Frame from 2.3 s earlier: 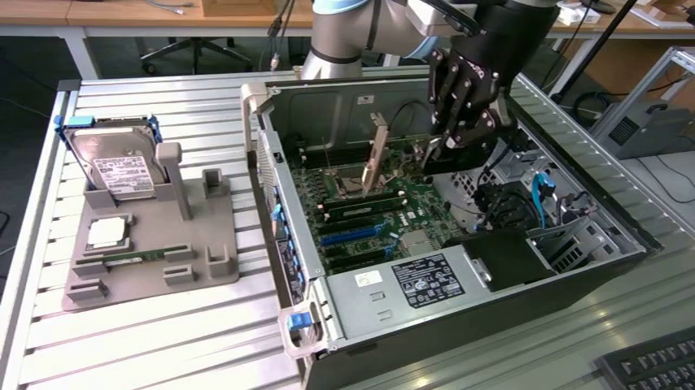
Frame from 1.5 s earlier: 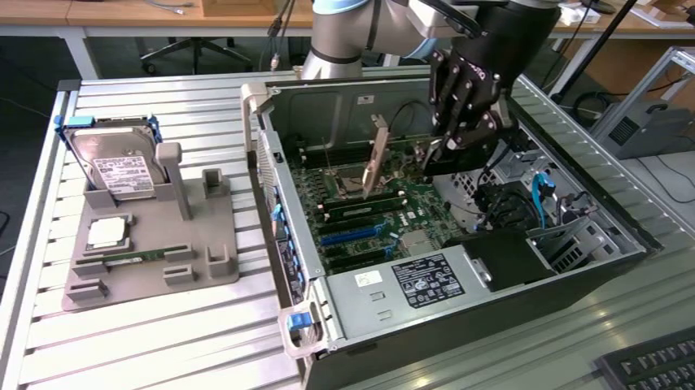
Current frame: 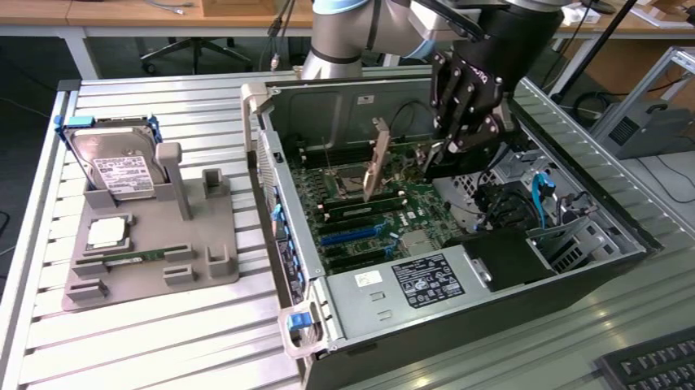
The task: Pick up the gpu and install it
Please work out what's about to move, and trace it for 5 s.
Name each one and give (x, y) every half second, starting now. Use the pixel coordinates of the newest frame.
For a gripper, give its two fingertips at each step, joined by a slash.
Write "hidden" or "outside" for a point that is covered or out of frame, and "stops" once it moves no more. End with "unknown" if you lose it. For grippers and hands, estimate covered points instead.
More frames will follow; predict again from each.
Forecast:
graphics card with metal bracket: (432, 159) (434, 162) (435, 165) (437, 167) (438, 169) (439, 171) (440, 173) (441, 175) (441, 177) stops
robot gripper: (459, 156)/(456, 148) (461, 159)/(458, 151) (462, 162)/(459, 154) (464, 164)/(460, 156) (465, 165)/(462, 158) (466, 167)/(462, 160) (467, 169)/(464, 162) (468, 172)/(465, 164) stops

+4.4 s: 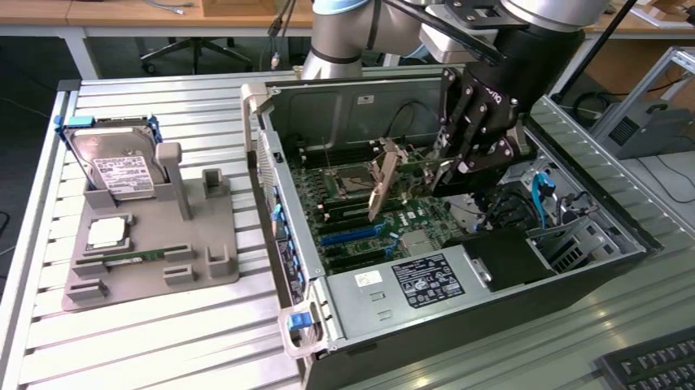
graphics card with metal bracket: (442, 179) (442, 180) (441, 181) (440, 181) (438, 182) (437, 183) (436, 185) (435, 186) stops
robot gripper: (469, 175)/(466, 168) (469, 176)/(466, 169) (468, 177)/(465, 169) (467, 178)/(463, 170) (465, 178)/(462, 171) (464, 180)/(460, 172) (462, 182)/(459, 174) (462, 183)/(458, 175) stops

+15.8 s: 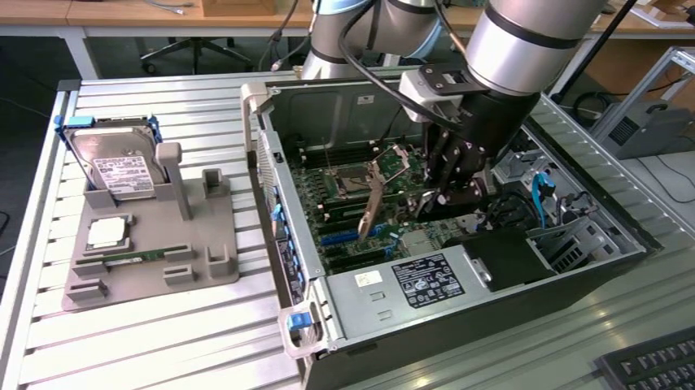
robot gripper: (447, 205)/(444, 197) (446, 203)/(442, 196) (444, 202)/(441, 195) (442, 201)/(439, 193) (440, 200)/(437, 192) (439, 200)/(436, 192) (438, 201)/(435, 193) (438, 201)/(435, 194) (436, 203)/(433, 195) stops

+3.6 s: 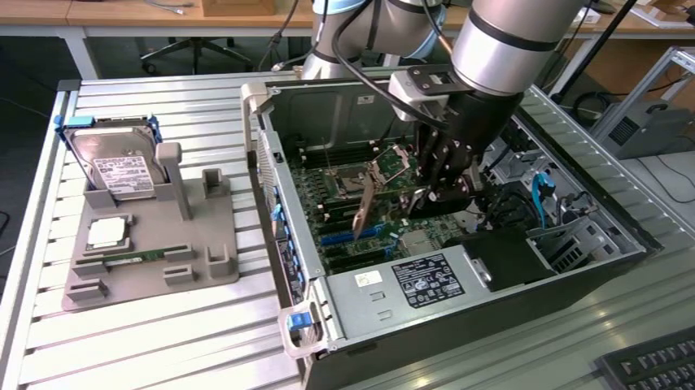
graphics card with metal bracket: (417, 203) (415, 204) (413, 205) (411, 206) (409, 207) (407, 208) (405, 209) (404, 210) stops
robot gripper: (438, 202)/(434, 194) (436, 203)/(432, 195) (434, 204)/(430, 196) (431, 205)/(428, 198) (429, 207)/(426, 199) (427, 208)/(424, 201) (425, 210)/(422, 202) (423, 211)/(420, 203) stops

